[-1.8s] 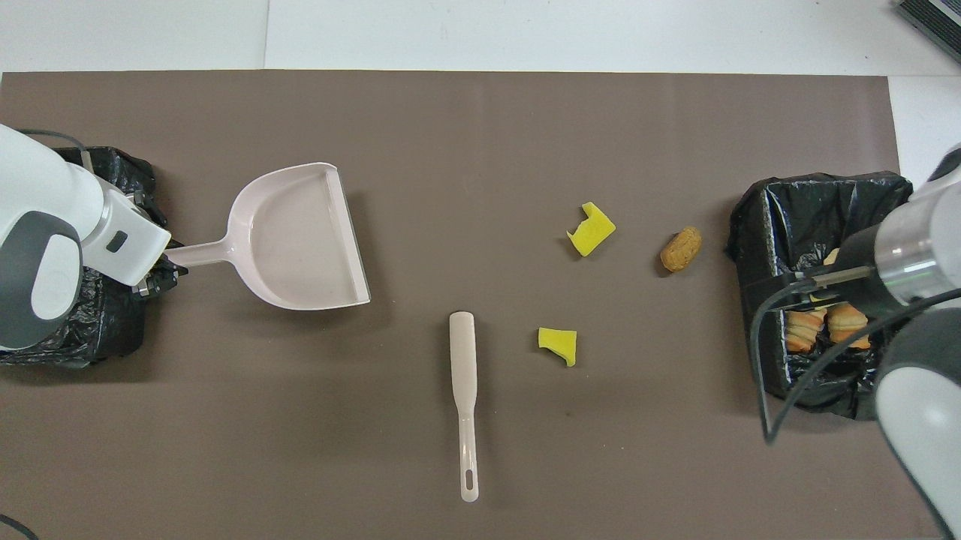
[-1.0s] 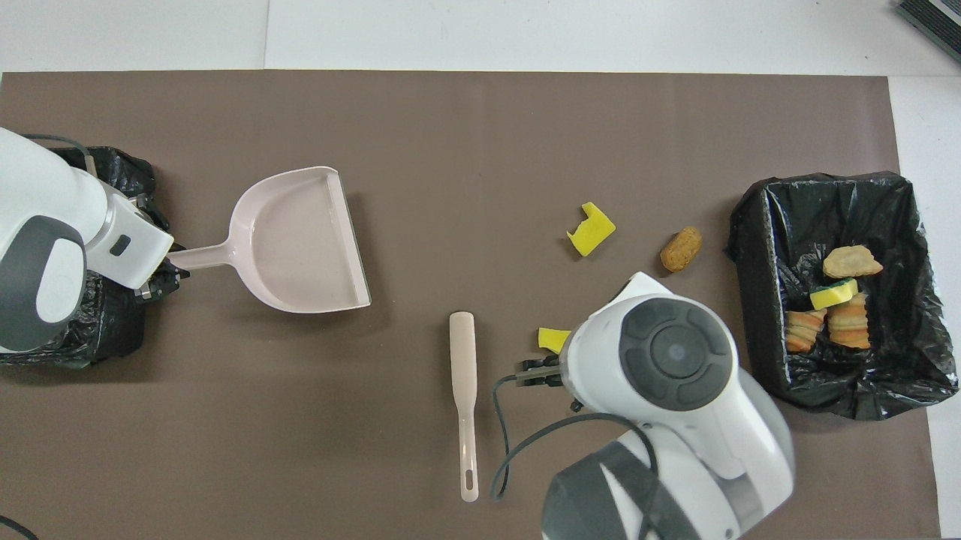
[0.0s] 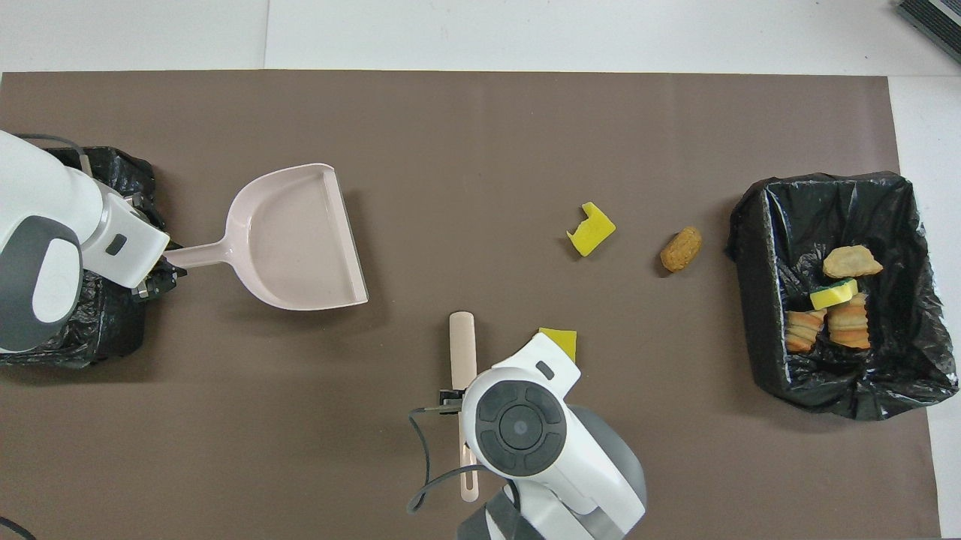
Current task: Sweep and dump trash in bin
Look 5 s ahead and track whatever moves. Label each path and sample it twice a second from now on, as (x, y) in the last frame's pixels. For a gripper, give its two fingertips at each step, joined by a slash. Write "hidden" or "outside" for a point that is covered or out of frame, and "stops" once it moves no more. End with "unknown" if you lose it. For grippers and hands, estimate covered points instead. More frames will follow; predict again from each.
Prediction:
pale pink dustpan: (284, 240) (284, 243) (284, 243) (284, 243) (285, 245) (285, 245) (290, 246) (346, 262) (408, 285) (425, 299) (423, 300)
beige hand brush: (464, 402) (464, 402) (464, 402) (464, 402) (464, 402) (468, 401) (502, 388) (611, 327) (700, 280) (705, 272) (637, 286)
brown nugget: (680, 249) (680, 249) (680, 249) (680, 249) (680, 249) (680, 249) (680, 249) (680, 249) (680, 249) (661, 253) (607, 263)
robot's left gripper: (175, 271)/(171, 251) (175, 271)/(172, 251) (175, 272)/(172, 251) (176, 272)/(172, 252) (176, 273)/(172, 253) (176, 274)/(173, 253) (177, 273)/(173, 253) (242, 285)/(239, 265) (325, 318)/(322, 298) (333, 328)/(329, 309) (331, 329)/(327, 310)
robot's right gripper: (478, 425)/(423, 422) (493, 450)/(438, 447) (492, 454)/(447, 452) (488, 450)/(448, 448) (485, 449)/(453, 448) (476, 447)/(457, 446) (505, 432)/(488, 431) (619, 372)/(600, 371) (726, 319)/(708, 317) (716, 313)/(700, 314) (649, 324)/(633, 327)

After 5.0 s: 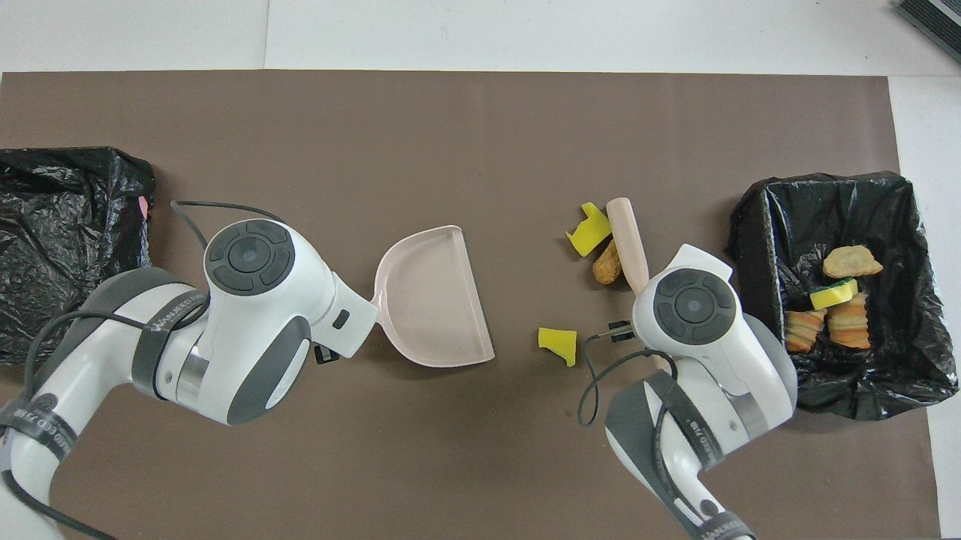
pale pink dustpan: (423, 300) (422, 300) (420, 301) (420, 301) (420, 302) (418, 305) (414, 307) (406, 310) stops
beige hand brush: (640, 285) (578, 305) (493, 349) (461, 360) (481, 348) (557, 334) (613, 334) (603, 364) (568, 399) (493, 382) (442, 378)
notched yellow sponge piece: (589, 229) (523, 243) (417, 290) (398, 297) (404, 286) (426, 273) (423, 274) (415, 278) (413, 279) (400, 281) (391, 283)
yellow sponge wedge: (559, 345) (559, 345) hidden (559, 345) hidden hidden (559, 345) (557, 344) (553, 341) (467, 322) (412, 317)
brown nugget: (610, 262) (548, 283) (444, 336) (419, 341) (430, 329) (451, 314) (448, 314) (441, 318) (440, 320) (418, 327) (400, 337)
robot's left gripper: (331, 329)/(327, 310) (330, 330)/(326, 311) (328, 331)/(324, 312) (328, 331)/(323, 312) (325, 336)/(321, 316) (324, 336)/(319, 317) (314, 343)/(310, 324) stops
robot's right gripper: (652, 323)/(636, 326) (574, 351)/(560, 356) (510, 394)/(496, 401) (488, 398)/(473, 406) (551, 378)/(535, 385) (601, 376)/(584, 375) (619, 389)/(604, 385) (578, 433)/(562, 428) (555, 440)/(539, 436) (492, 415)/(476, 415) (432, 433)/(415, 434)

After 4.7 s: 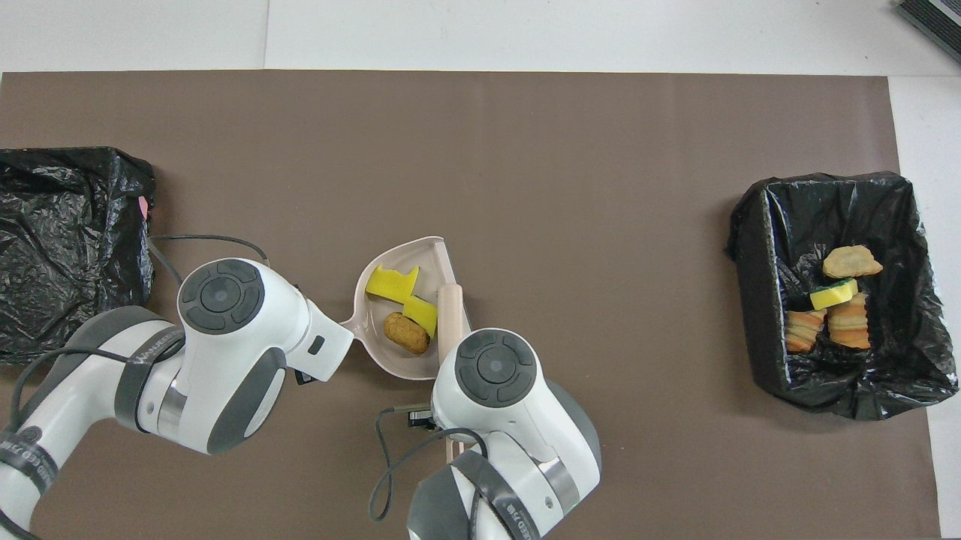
pale pink dustpan: (404, 312) (403, 312) (402, 312) (404, 295) (393, 268) (343, 230) (261, 209) (158, 200) (30, 250) (6, 286) (5, 260)
beige hand brush: (452, 374) (437, 380) (426, 386) (485, 395) (495, 427) (495, 440) (469, 448) (432, 463) (424, 466) stops
notched yellow sponge piece: (392, 282) (391, 284) (390, 285) (400, 268) (382, 242) (325, 208) (244, 186) (149, 174) (25, 227) hidden (18, 206)
yellow sponge wedge: (420, 314) (408, 319) (399, 322) (431, 304) (426, 276) (378, 234) (299, 216) (197, 209) (43, 266) hidden (68, 226)
brown nugget: (405, 332) (396, 340) (390, 345) (399, 330) (393, 305) (352, 268) (269, 249) (164, 240) hidden hidden (81, 264)
robot's left gripper: (312, 348)/(308, 329) (312, 348)/(307, 329) (320, 347)/(314, 329) (322, 342)/(314, 325) (315, 329)/(304, 314) (263, 301)/(248, 288) (125, 284)/(112, 268) outside outside outside outside
robot's right gripper: (461, 421)/(444, 421) (433, 436)/(416, 437) (490, 437)/(472, 439) (507, 456)/(487, 456) (506, 488)/(486, 488) (506, 490)/(487, 490) (457, 505)/(439, 504) (424, 518)/(407, 517) (445, 507)/(406, 508) (499, 456)/(432, 465) (585, 391)/(513, 406)

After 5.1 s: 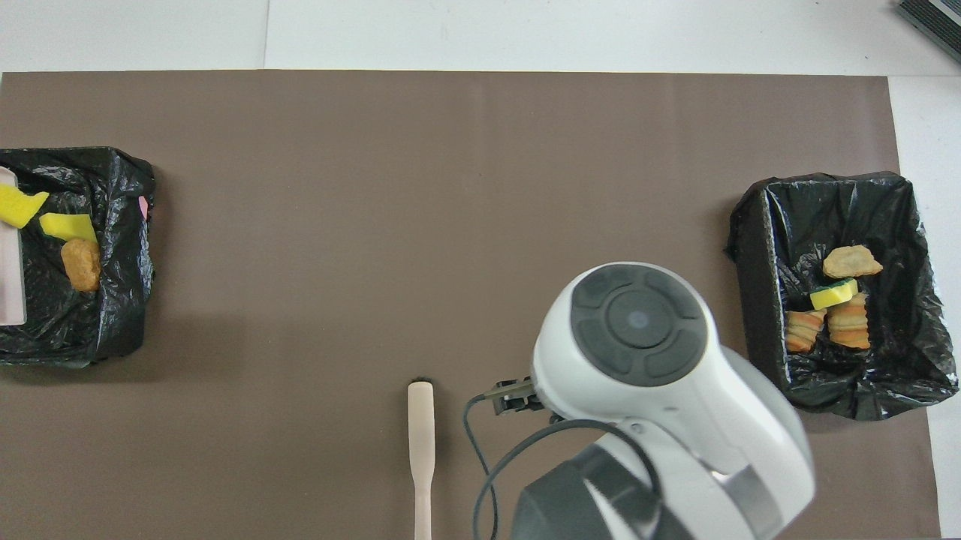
pale pink dustpan: (5, 249) hidden (12, 195) (63, 177) (252, 173) (379, 183) (429, 207) (457, 232) (454, 239) stops
notched yellow sponge piece: (18, 206) (41, 186) hidden hidden hidden (33, 187) (33, 187) (33, 187) (33, 187) (33, 187) hidden
robot's left gripper: outside outside outside outside (217, 270)/(194, 257) (354, 285)/(332, 279) (434, 304)/(415, 299) (440, 319)/(421, 316) (451, 319)/(408, 314) (381, 272)/(320, 276) (260, 260)/(193, 265)
robot's right gripper: (619, 369)/(547, 385) (757, 299)/(685, 324) (820, 282)/(750, 309) (860, 272)/(788, 294) (886, 265)/(812, 283) (948, 259)/(868, 269) (951, 267)/(866, 275) (949, 268)/(867, 273) stops

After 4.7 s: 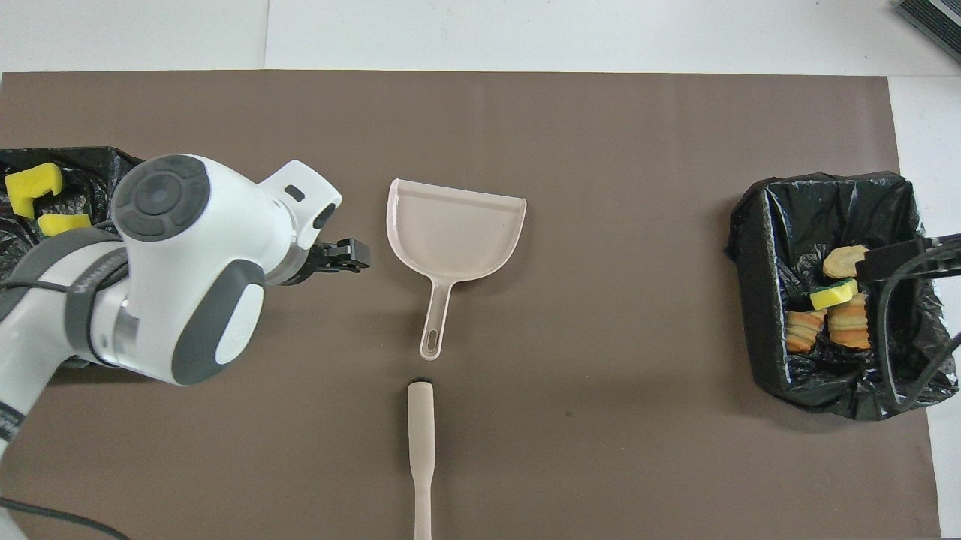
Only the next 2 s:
robot's left gripper: (330, 260)/(266, 267) (215, 262)/(145, 264) (133, 272)/(46, 273) (98, 299)/(0, 301) (92, 295)/outside

